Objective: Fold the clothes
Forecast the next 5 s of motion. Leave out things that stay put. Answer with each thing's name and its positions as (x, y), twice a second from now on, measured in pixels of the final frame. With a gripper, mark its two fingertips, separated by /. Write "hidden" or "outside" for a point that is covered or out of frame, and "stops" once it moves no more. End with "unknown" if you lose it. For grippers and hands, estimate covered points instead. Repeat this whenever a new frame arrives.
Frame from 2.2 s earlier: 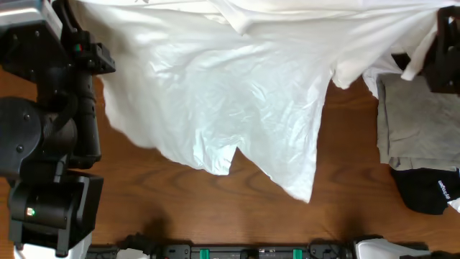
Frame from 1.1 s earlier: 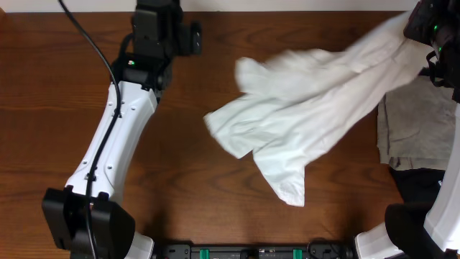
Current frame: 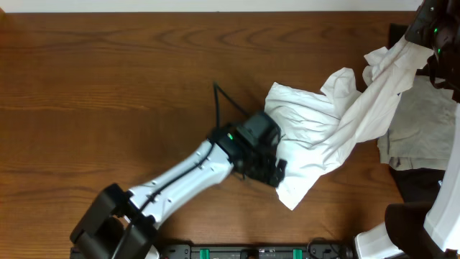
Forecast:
white t-shirt: (336, 121) (336, 121) (336, 121) (336, 121) (338, 116) (322, 107) (298, 123) (277, 146) (275, 95) (274, 44) (273, 51)
robot's left gripper: (256, 167)/(286, 180) (269, 189)/(303, 196) (276, 203)/(303, 204) (290, 201)/(304, 200) (274, 195)/(275, 195) (191, 116)/(191, 116) (92, 104)/(93, 103) (96, 70)/(97, 70) (147, 14)/(148, 14) outside (141, 87)/(142, 87)
robot's right gripper: (442, 14)/(442, 14) (441, 14)/(441, 14) (440, 13)/(440, 13) (437, 12)/(437, 12) (437, 12)/(437, 12) (446, 22)/(446, 22) outside outside outside outside (413, 57)/(413, 57)

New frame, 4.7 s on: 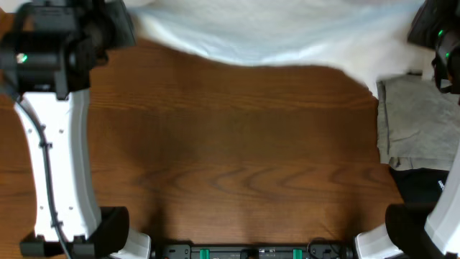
white t-shirt: (273, 27) (273, 63) (272, 89) (269, 99) (267, 107) (263, 109) (263, 95) (263, 91) stops
robot's left gripper: (116, 22)/(117, 22) (148, 112)/(149, 112) (149, 134)/(150, 134) (146, 152)/(147, 152) (143, 167)/(144, 167) (141, 166)/(142, 166) (137, 130)/(138, 130) (138, 109)/(139, 109) (142, 104)/(143, 104) (131, 103)/(152, 98) (132, 114)/(153, 109)
robot's right gripper: (439, 16)/(439, 16) (398, 71)/(398, 71) (372, 117)/(372, 117) (383, 142)/(383, 142) (375, 164)/(375, 164) (377, 164)/(377, 164) (373, 124)/(373, 124) (363, 103)/(363, 103) (364, 98)/(364, 98) (369, 94)/(371, 95) (367, 95)/(372, 97)

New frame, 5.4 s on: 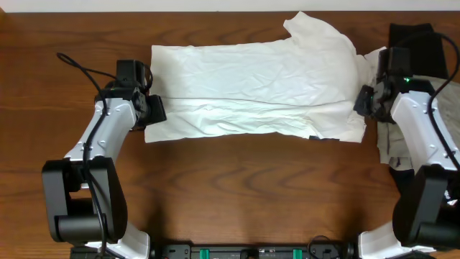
white t-shirt: (263, 88) (263, 88) (263, 88) (263, 86) (263, 87) (263, 88) (263, 88) (260, 94) (259, 99) (259, 103) (259, 107)
robot's left gripper: (138, 117)/(159, 112) (156, 124)/(176, 120) (159, 124)/(178, 121) (159, 124)/(178, 121) (159, 125)/(178, 121) (157, 127)/(180, 123) (160, 112)/(179, 109) (162, 131)/(181, 128) (147, 157)/(166, 155) (143, 165)/(160, 162) (130, 134)/(149, 130)
robot's right gripper: (367, 109)/(373, 111) (363, 119)/(371, 121) (358, 125)/(359, 125) (359, 100)/(359, 100) (355, 115)/(361, 117) (356, 121)/(365, 124) (354, 116)/(366, 119) (351, 123)/(363, 126) (351, 151)/(362, 154) (351, 157)/(362, 159) (354, 141)/(366, 145)

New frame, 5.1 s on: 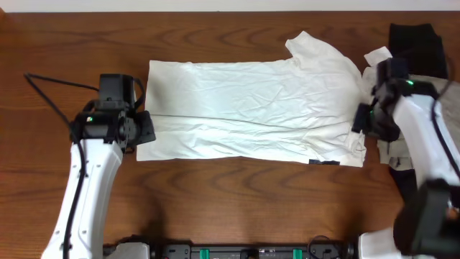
white t-shirt: (259, 108) (259, 108) (259, 108) (259, 108) (259, 110) (257, 116) (254, 122) stops
robot's left gripper: (127, 132)/(147, 128) (145, 114)/(162, 111) (159, 125)/(174, 122) (161, 130)/(175, 127) (162, 143)/(176, 140) (160, 152)/(169, 149) (152, 163)/(162, 160) (125, 110)/(151, 102) (130, 76)/(154, 68) (130, 81)/(152, 73) (145, 82)/(146, 81)
robot's right gripper: (358, 129)/(375, 134) (358, 103)/(363, 104) (345, 118)/(348, 119) (341, 129)/(345, 130) (343, 139)/(347, 140) (344, 144)/(346, 145) (347, 126)/(353, 127) (361, 64)/(378, 67) (362, 77)/(379, 80) (364, 84)/(380, 87) (367, 85)/(380, 87)

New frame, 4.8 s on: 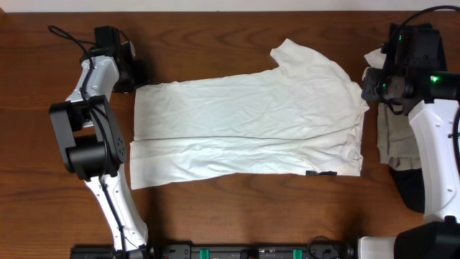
white t-shirt: (254, 124) (254, 124) (254, 124) (254, 124) (254, 124) (254, 124) (254, 124) (253, 125) (252, 129) (250, 137) (249, 143)
robot's left gripper: (137, 81)/(149, 77) (147, 86)/(147, 85) (144, 84)/(145, 84) (142, 82)/(143, 82) (142, 83)/(143, 83) (142, 83)/(143, 82) (142, 83)/(143, 83) (144, 93)/(145, 93) (141, 100)/(142, 99) (136, 111)/(137, 110) (127, 121)/(128, 120)
robot's right gripper: (366, 85)/(380, 87) (364, 79)/(375, 81) (318, 49)/(333, 49) (300, 59)/(319, 57) (301, 47)/(323, 45) (301, 56)/(323, 54) (312, 58)/(312, 58) (327, 44)/(327, 44) (336, 67)/(336, 67) (341, 92)/(341, 92) (348, 105)/(348, 105)

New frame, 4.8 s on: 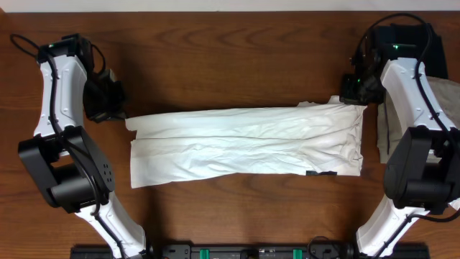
white t-shirt: (249, 142) (249, 146) (248, 149) (247, 151) stops
robot's left gripper: (126, 117)/(127, 116) (128, 127)/(129, 127) (132, 140)/(133, 139) (132, 140)/(132, 139) (131, 140)/(132, 140) (127, 142)/(135, 139) (130, 134)/(135, 131) (154, 116)/(160, 115) (159, 127)/(165, 126) stops
robot's right gripper: (348, 102)/(348, 102) (349, 113)/(349, 113) (350, 122)/(350, 122) (349, 145)/(349, 145) (350, 149)/(350, 149) (349, 151)/(353, 152) (350, 150)/(352, 150) (348, 156)/(350, 156) (345, 170)/(352, 171) (346, 172)/(349, 173) (350, 130)/(373, 134)

